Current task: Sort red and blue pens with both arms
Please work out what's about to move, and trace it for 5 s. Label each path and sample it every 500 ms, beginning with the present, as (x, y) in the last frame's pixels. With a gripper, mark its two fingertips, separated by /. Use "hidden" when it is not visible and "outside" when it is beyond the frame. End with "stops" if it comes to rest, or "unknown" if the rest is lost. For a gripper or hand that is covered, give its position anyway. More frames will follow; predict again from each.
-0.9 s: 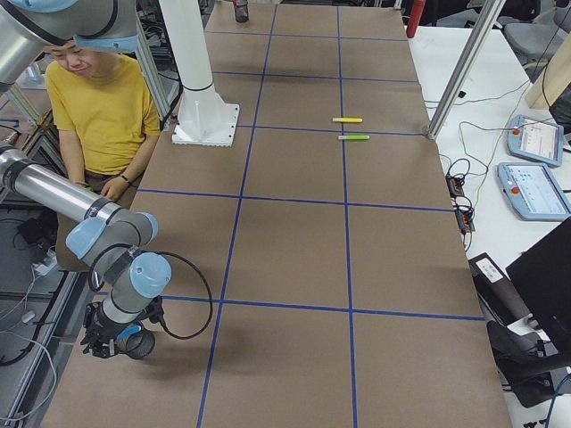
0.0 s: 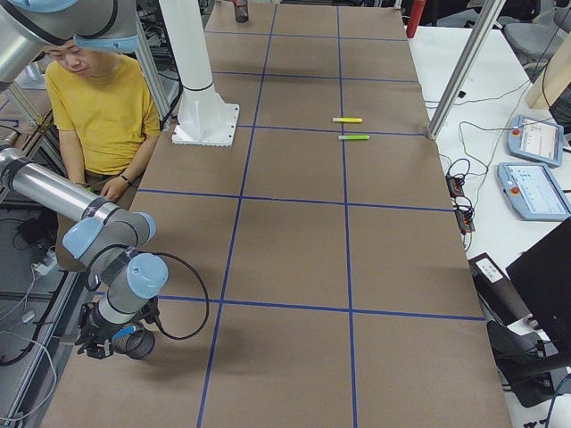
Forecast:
blue pen: (120, 334) (125, 336) (130, 337) stops
robot's right gripper: (80, 345)/(82, 351) (76, 346)/(79, 354) (75, 343)/(80, 357) (90, 332)/(103, 364) (142, 334)/(160, 364) (216, 320)/(242, 344) (285, 283)/(310, 307) (332, 267)/(341, 298) (326, 291)/(327, 323) (328, 286)/(330, 318) (320, 292)/(323, 324)

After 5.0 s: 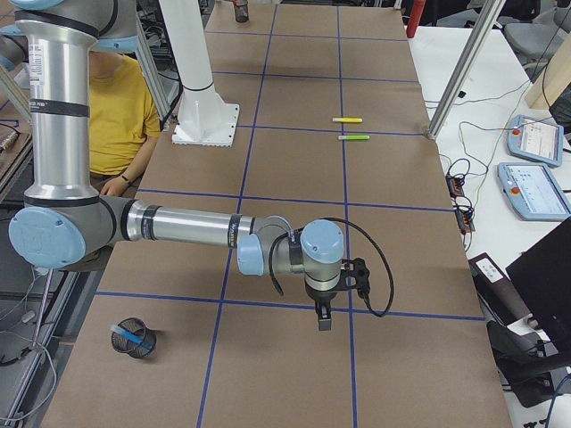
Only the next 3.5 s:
robot's right gripper: (320, 291)/(324, 324) (310, 297)/(315, 330) (305, 304)/(311, 337) (300, 298)/(302, 330) (297, 282)/(298, 314) (299, 278)/(300, 310) stops

